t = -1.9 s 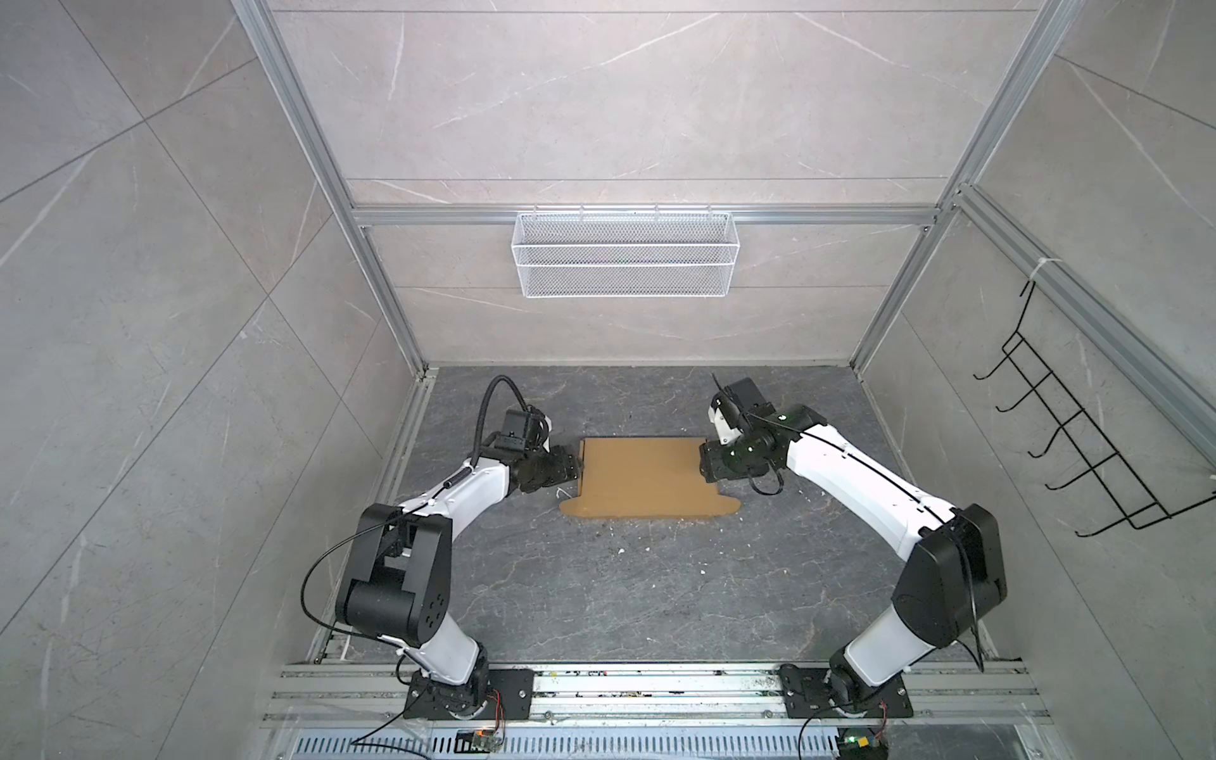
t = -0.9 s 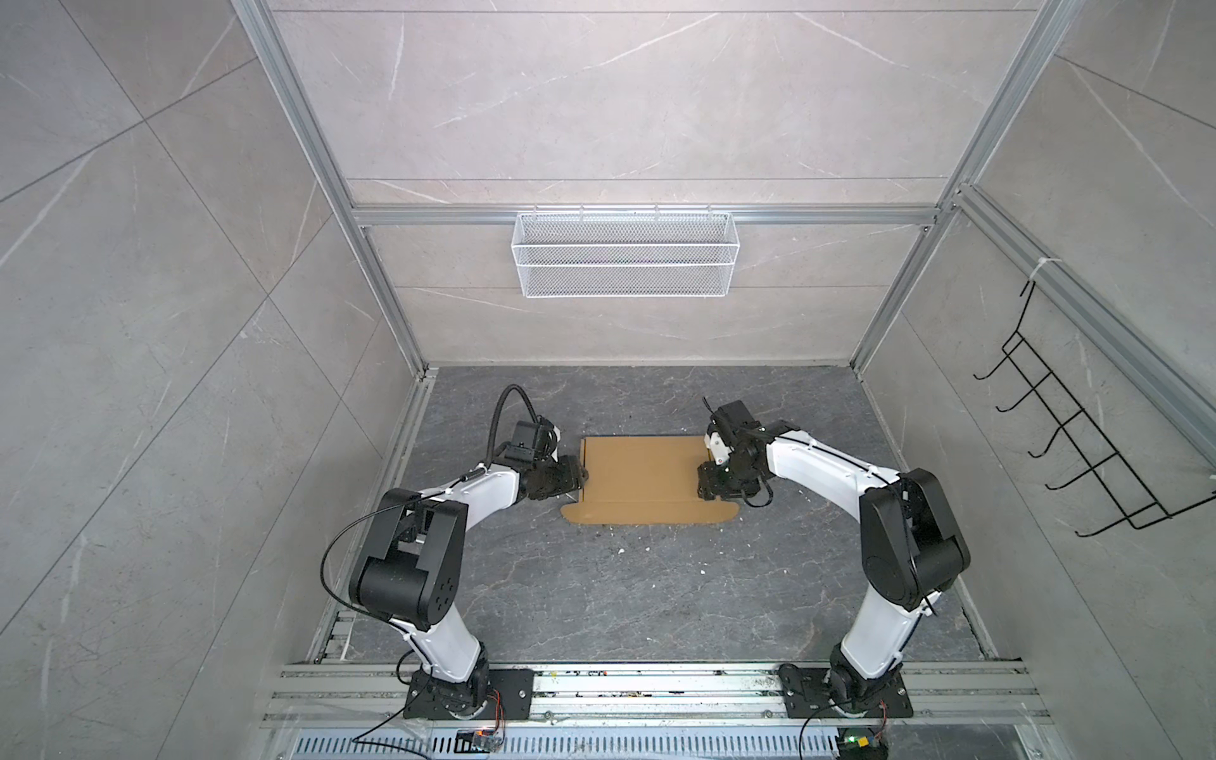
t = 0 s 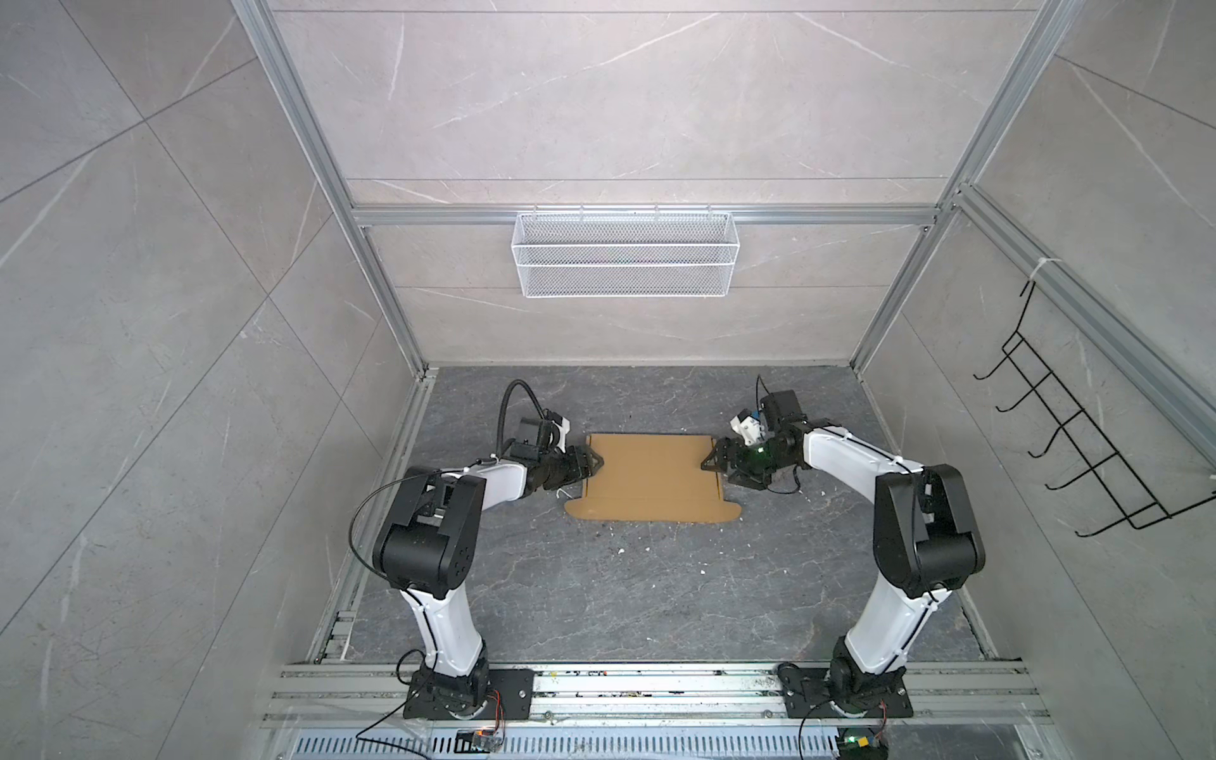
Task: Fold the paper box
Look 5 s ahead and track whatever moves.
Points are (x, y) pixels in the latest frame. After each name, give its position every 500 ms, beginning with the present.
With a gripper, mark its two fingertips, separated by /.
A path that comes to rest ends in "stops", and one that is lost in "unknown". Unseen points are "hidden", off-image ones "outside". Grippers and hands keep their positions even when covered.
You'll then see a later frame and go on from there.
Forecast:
brown cardboard box: (654, 477) (644, 479) (633, 479) (629, 477) (622, 475) (617, 472) (621, 483) (633, 498) stops
left gripper: (602, 460)/(589, 477) (591, 462)/(579, 478) (577, 464)/(568, 479) (571, 465)/(561, 479) (565, 467)/(555, 480) (559, 467)/(550, 482) (562, 465)/(553, 483) (572, 473)/(560, 492) (578, 460)/(568, 477) (576, 464)/(566, 477) (564, 462)/(557, 477)
right gripper: (701, 465)/(720, 477) (703, 465)/(721, 479) (692, 467)/(712, 483) (679, 470)/(700, 487) (672, 469)/(694, 483) (666, 471)/(690, 484) (667, 492)/(692, 502) (686, 500)/(707, 513) (682, 494)/(705, 509) stops

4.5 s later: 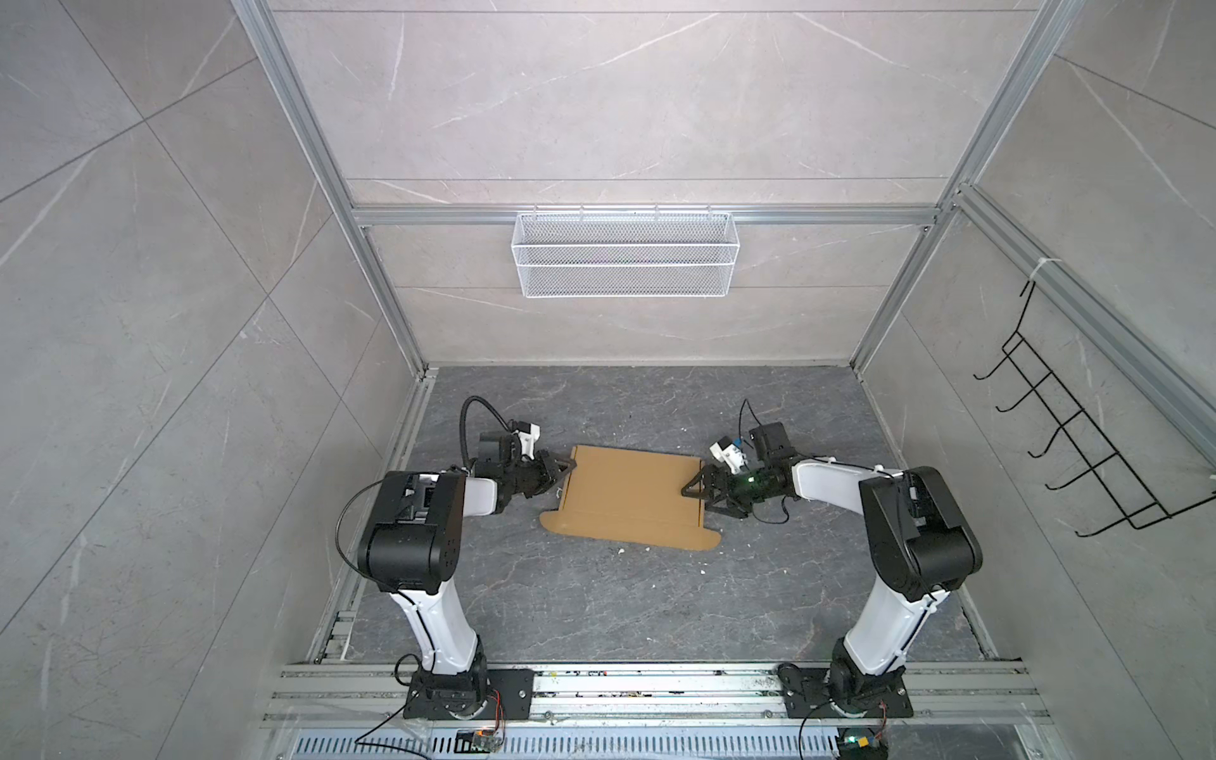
brown cardboard box: (633, 498) (629, 490) (628, 489) (627, 487) (625, 477) (627, 471) (626, 458) stops
left gripper: (576, 464)/(566, 477) (564, 462)/(557, 477) (564, 462)/(557, 477) (559, 456)/(552, 471) (524, 416)/(523, 435) (511, 408)/(509, 443) (572, 446)/(573, 493) (602, 456)/(603, 506) (612, 452)/(609, 500) stops
right gripper: (680, 492)/(703, 507) (676, 488)/(701, 503) (672, 486)/(700, 503) (669, 483)/(698, 502) (669, 473)/(693, 494) (673, 467)/(695, 494) (677, 454)/(694, 487) stops

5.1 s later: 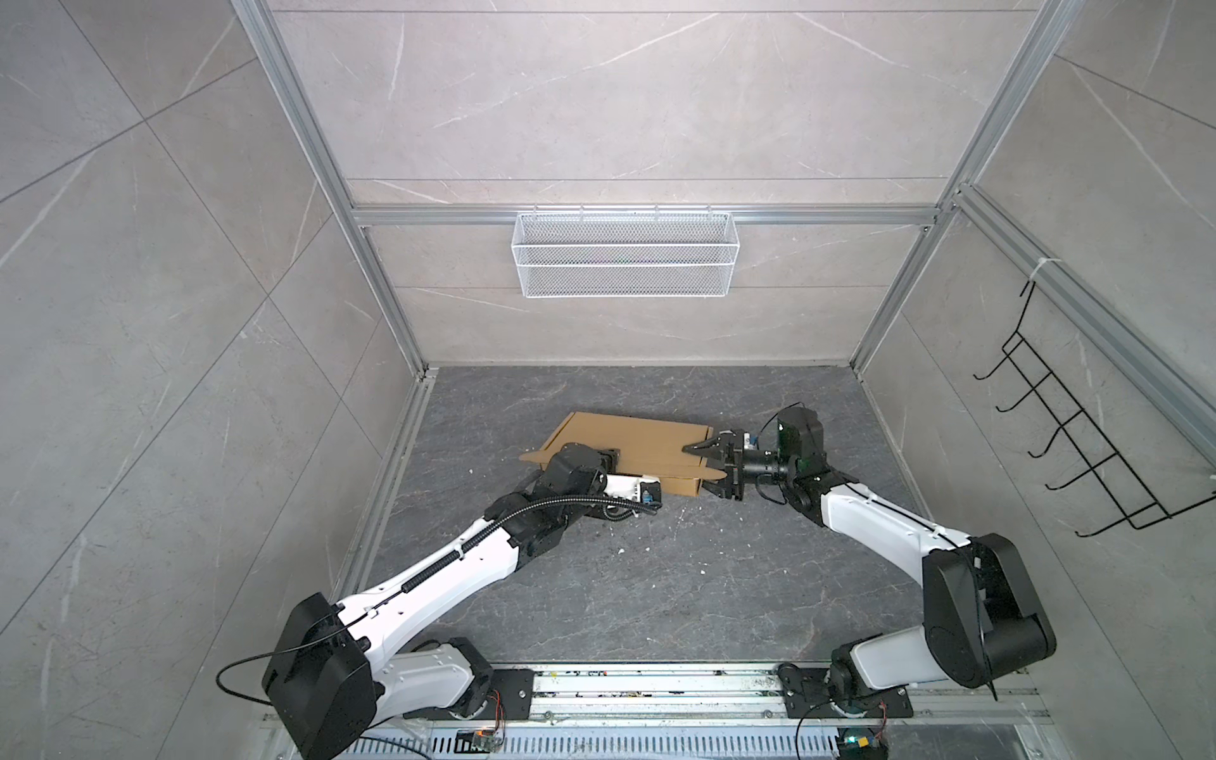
brown cardboard box: (621, 456) (616, 465) (611, 485) (605, 508) stops
left gripper: (617, 454)/(614, 500) (610, 462)/(609, 508) (593, 477)/(593, 522) (573, 493)/(573, 539) (573, 479)/(577, 524) (578, 473)/(582, 516) (581, 472)/(585, 512) stops
right gripper: (682, 448)/(699, 484) (679, 447)/(693, 486) (698, 455)/(711, 484) (722, 467)/(736, 481) (684, 514)/(696, 523) (658, 520)/(671, 531) (651, 509)/(666, 522) (650, 507)/(665, 521) (666, 502)/(678, 514) (684, 487)/(687, 497) (678, 488)/(680, 496)

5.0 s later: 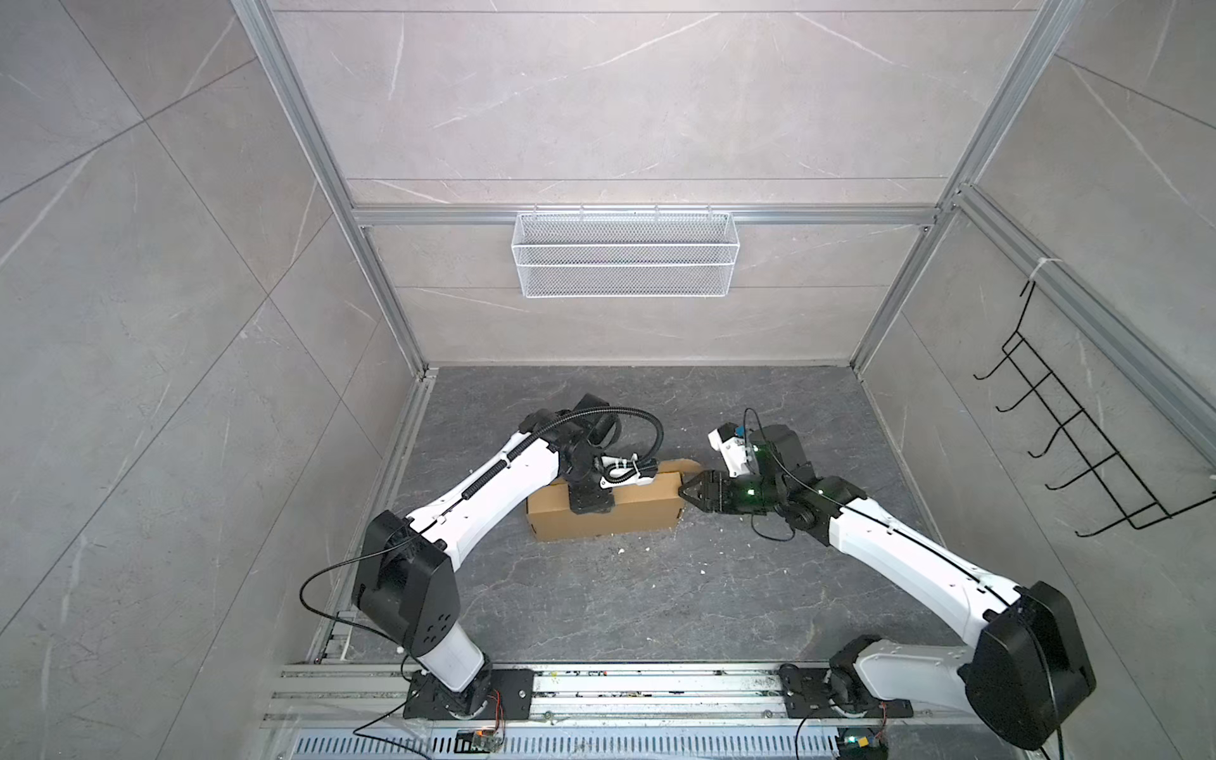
right gripper: (678, 488)/(680, 496) (677, 483)/(680, 491) (676, 477)/(679, 486) (675, 471)/(678, 481) (689, 453)/(694, 461) (697, 461)/(702, 469) (690, 467)/(695, 475) stops

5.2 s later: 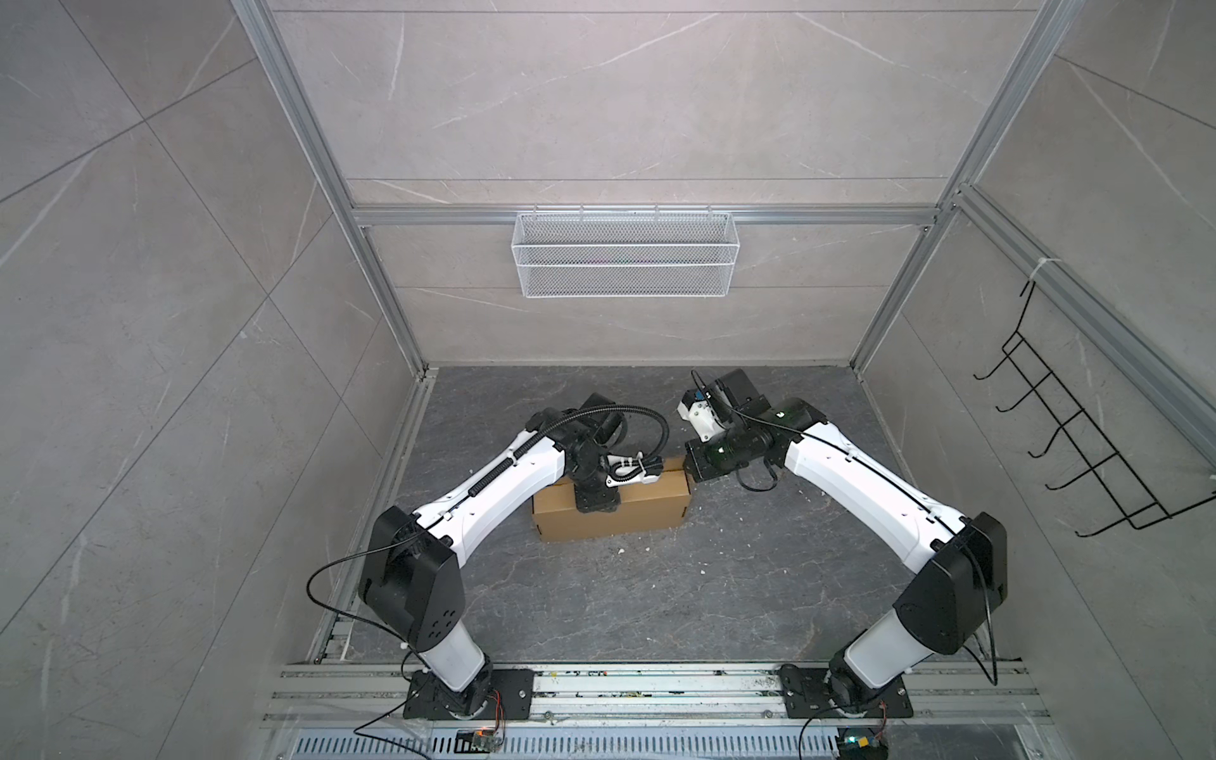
left gripper: (591, 471)/(597, 509) (592, 471)/(597, 510) (592, 471)/(598, 511) (593, 472)/(599, 512) (591, 469)/(600, 507) (574, 471)/(579, 498) (542, 485)/(538, 500) (535, 486)/(533, 500) stops

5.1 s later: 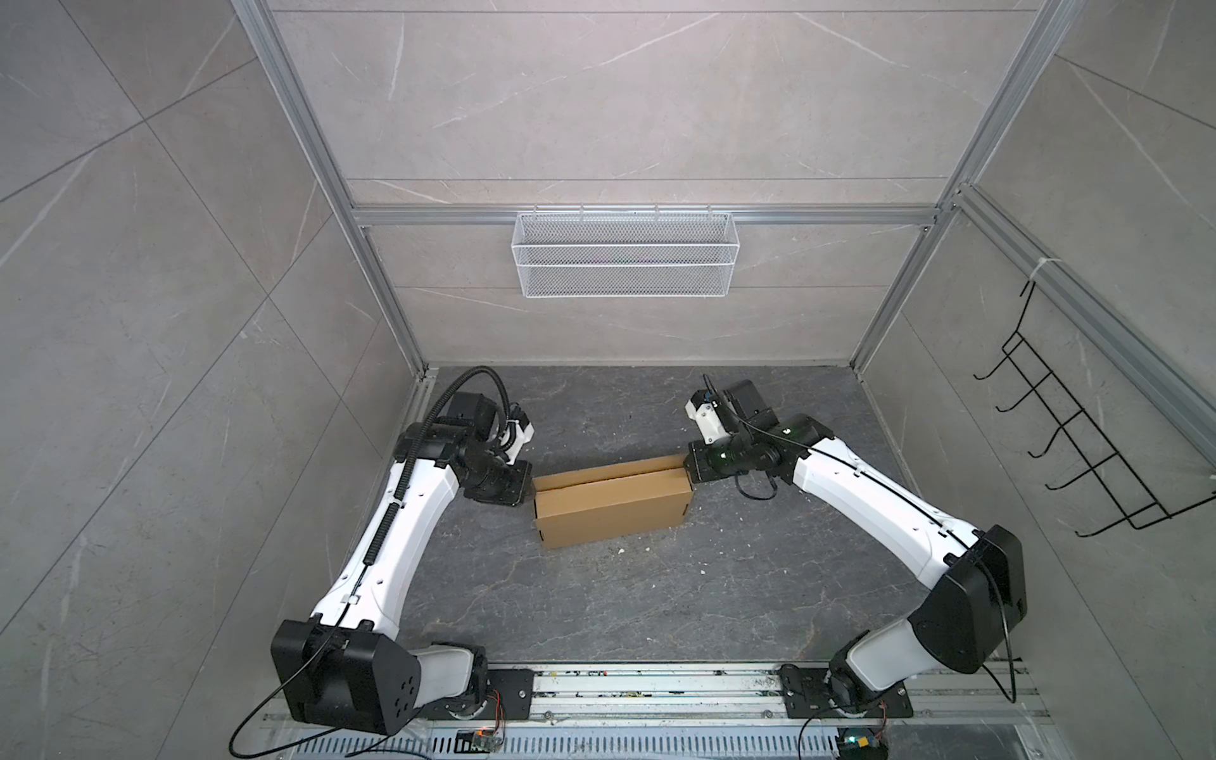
left gripper: (532, 484)/(528, 498) (534, 488)/(530, 502) (536, 488)/(532, 502) (538, 487)/(535, 502) (542, 488)/(538, 504) (544, 490)/(540, 507) (546, 494)/(542, 511) (547, 497)/(543, 514) stops

